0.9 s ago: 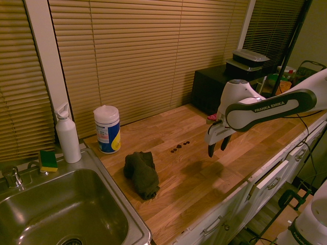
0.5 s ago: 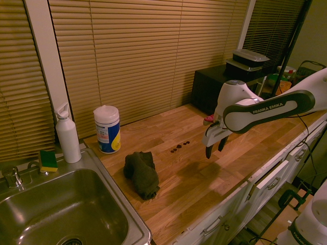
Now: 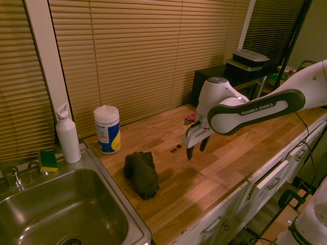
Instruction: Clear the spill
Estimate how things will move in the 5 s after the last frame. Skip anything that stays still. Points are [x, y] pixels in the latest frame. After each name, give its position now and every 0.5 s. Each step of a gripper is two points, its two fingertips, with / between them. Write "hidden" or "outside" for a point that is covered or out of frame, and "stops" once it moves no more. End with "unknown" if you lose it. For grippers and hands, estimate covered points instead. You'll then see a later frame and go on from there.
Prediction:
dark green cloth: [142, 175] [142, 175] [142, 175] [142, 175] [142, 175] [142, 175] [151, 167] [165, 157] [181, 146] [191, 140] [189, 143]
gripper: [201, 149]/[190, 157] [182, 153]/[168, 160] [161, 154]/[145, 161] [146, 158]/[130, 166] [147, 161]/[131, 168] [146, 163]/[136, 167] [153, 157]/[149, 159] [168, 148]/[166, 149] [183, 138]/[181, 139] [196, 133]/[194, 133] [190, 136]/[188, 137]

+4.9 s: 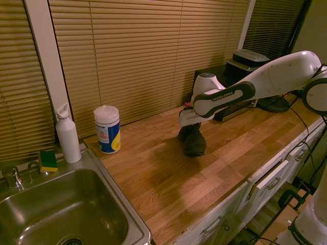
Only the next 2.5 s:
dark green cloth: [193, 140] [179, 153] [165, 167] [154, 177] [150, 181] [149, 180]
gripper: [194, 134]/[192, 134] [175, 148]/[172, 149] [158, 162]/[155, 164] [141, 174]/[139, 176] [139, 174]/[136, 176] [139, 171]/[132, 176]

